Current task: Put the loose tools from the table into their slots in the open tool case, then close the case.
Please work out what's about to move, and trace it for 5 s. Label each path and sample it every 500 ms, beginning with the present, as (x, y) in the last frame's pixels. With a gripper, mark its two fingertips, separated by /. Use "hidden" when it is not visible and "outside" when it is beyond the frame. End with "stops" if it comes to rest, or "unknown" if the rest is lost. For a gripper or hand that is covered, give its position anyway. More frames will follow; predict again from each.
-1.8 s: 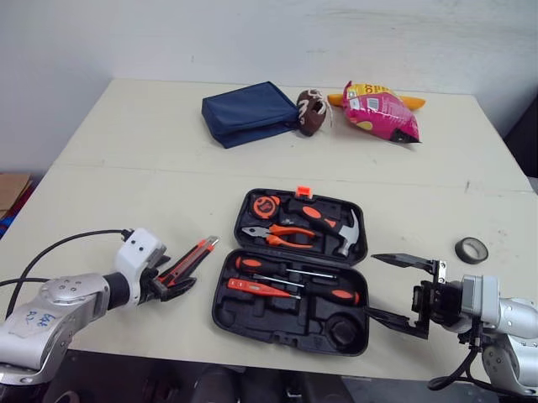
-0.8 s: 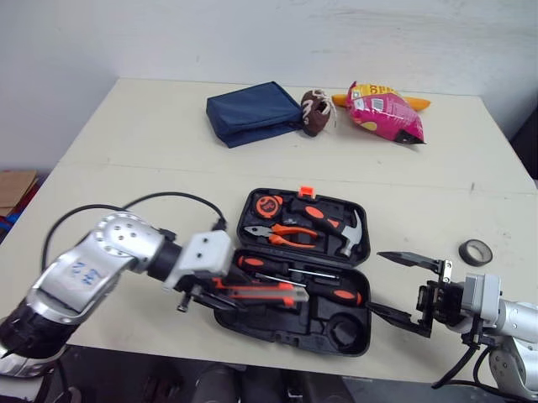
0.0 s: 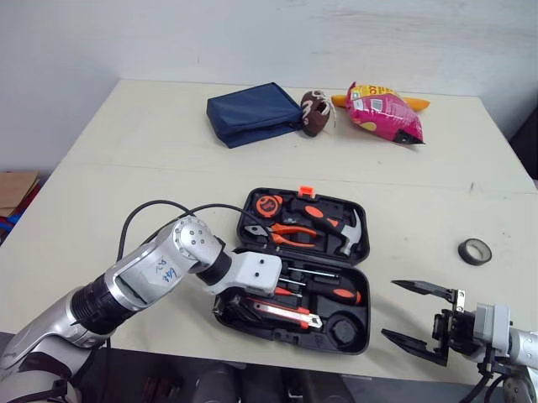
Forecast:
orange and black utility knife: (278, 311) (284, 314) (285, 315) (286, 317) (285, 318) (281, 319) (281, 319) (282, 320) (278, 321) stops
left gripper: (268, 306)/(264, 322) (272, 308)/(267, 322) (296, 292)/(279, 335) (294, 302)/(289, 308) (290, 306)/(287, 313) (277, 309)/(274, 316) (284, 306)/(281, 312) (292, 314)/(289, 320) (287, 320)/(284, 326) (271, 295)/(269, 301) (226, 254)/(230, 266)
right gripper: (391, 281)/(381, 331) (392, 284)/(382, 335) (390, 277)/(378, 326) (380, 262)/(368, 312) (379, 258)/(367, 306) (381, 260)/(368, 306) (381, 257)/(367, 304) (378, 254)/(363, 300) (378, 254)/(362, 300) (415, 258)/(393, 301) (455, 261)/(428, 302)

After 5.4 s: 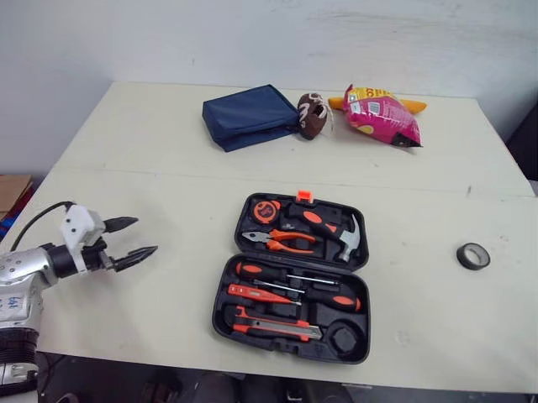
orange and black utility knife: (277, 326) (277, 326) (278, 326) (278, 325) (278, 325) (279, 325) (279, 326) (280, 325) (282, 321) (286, 314) (288, 314)
black tape roll: (474, 256) (474, 256) (474, 256) (476, 256) (453, 267) (413, 286) (373, 305) (353, 320) (354, 324) (355, 315) (357, 317)
black tool case: (296, 277) (296, 277) (296, 277) (296, 277) (296, 277) (296, 277) (296, 277) (296, 275) (298, 270) (300, 263) (302, 263)
left gripper: (139, 219)/(158, 247) (138, 194)/(162, 223) (220, 189)/(234, 229) (259, 206)/(267, 252) (270, 222)/(274, 272) (269, 234)/(269, 287) (268, 246)/(264, 303) (268, 256)/(262, 313) (269, 259)/(262, 317) (270, 256)/(264, 313) (268, 253)/(265, 308)
right gripper: outside outside (524, 256)/(492, 285) (495, 253)/(470, 280) (456, 265)/(438, 290) (415, 288)/(402, 310) (375, 311)/(367, 330) (353, 328)/(347, 347) (354, 331)/(350, 346) (352, 319)/(352, 338) (346, 310)/(356, 344)

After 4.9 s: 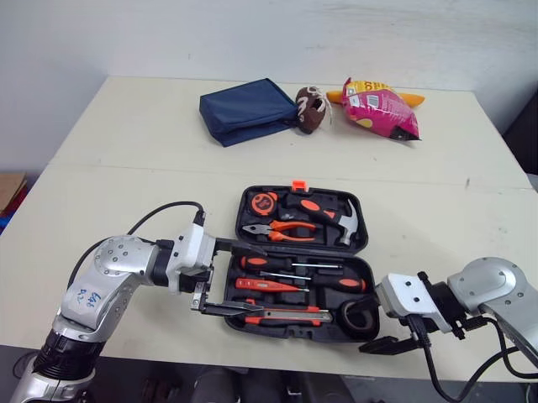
orange and black utility knife: (288, 314) (288, 314) (287, 314) (287, 312) (288, 312) (284, 305) (281, 301) (282, 301) (280, 300) (278, 298) (280, 285)
black tape roll: (357, 317) (358, 317) (355, 317) (354, 317) (355, 318) (349, 310) (346, 306) (346, 306) (344, 304) (343, 303) (345, 289)
black tool case: (302, 263) (302, 263) (301, 263) (301, 262) (302, 262) (298, 256) (295, 252) (295, 252) (294, 251) (292, 250) (294, 236)
left gripper: (268, 254)/(265, 309) (266, 251)/(264, 307) (255, 245)/(254, 294) (218, 221)/(226, 249) (229, 237)/(229, 241) (234, 235)/(234, 239) (226, 222)/(232, 228) (200, 192)/(221, 203) (220, 200)/(233, 209) (241, 208)/(244, 214) (245, 201)/(245, 206)
right gripper: (346, 310)/(358, 349) (346, 309)/(349, 325) (343, 311)/(343, 318) (352, 282)/(352, 287) (364, 257)/(364, 261) (354, 250)/(354, 256) (357, 244)/(357, 249) (381, 237)/(381, 240) (366, 229)/(366, 233) (351, 222)/(351, 227) (348, 211)/(348, 216)

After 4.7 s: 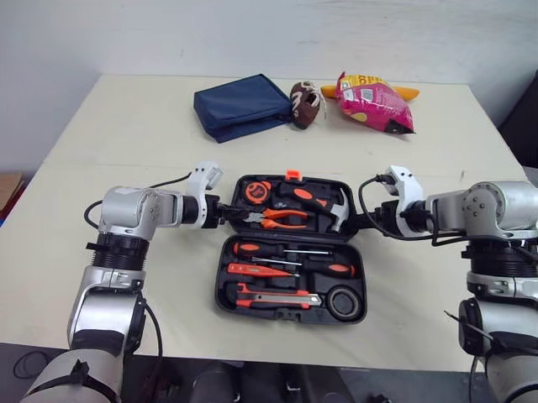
orange and black utility knife: (277, 298) (282, 276) (281, 252) (287, 267) hidden hidden hidden hidden hidden hidden hidden
black tape roll: (343, 302) (346, 280) (340, 257) (350, 272) hidden hidden hidden hidden hidden hidden hidden
black tool case: (292, 249) (296, 227) (298, 201) (306, 239) (307, 253) (305, 252) (299, 245) (294, 237) stops
left gripper: (249, 212)/(249, 217) (242, 194)/(242, 199) (236, 174)/(238, 180) (194, 201)/(208, 231) (183, 187)/(200, 211) (231, 187)/(236, 195) (243, 198)/(243, 201) (227, 200)/(228, 204) (265, 211)/(266, 215) (318, 224)/(319, 228) (313, 222)/(314, 226)
right gripper: (346, 219)/(346, 224) (349, 205)/(349, 210) (360, 186)/(357, 191) (386, 216)/(368, 232) (393, 268)/(386, 281) (366, 293)/(366, 297) (351, 272)/(351, 276) (353, 236)/(353, 240) (345, 238)/(344, 242) (333, 249)/(332, 254) (329, 260)/(328, 264)

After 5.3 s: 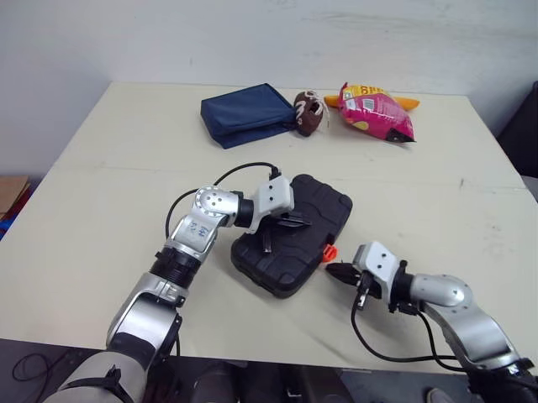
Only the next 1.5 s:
black tool case: (292, 236) (285, 238) stops
left gripper: (310, 220)/(311, 224) (307, 229)/(308, 234) (293, 229)/(295, 238) (233, 196)/(243, 223)
right gripper: (326, 266)/(326, 269) (324, 254)/(324, 257) (332, 241)/(330, 248) (384, 224)/(372, 249)

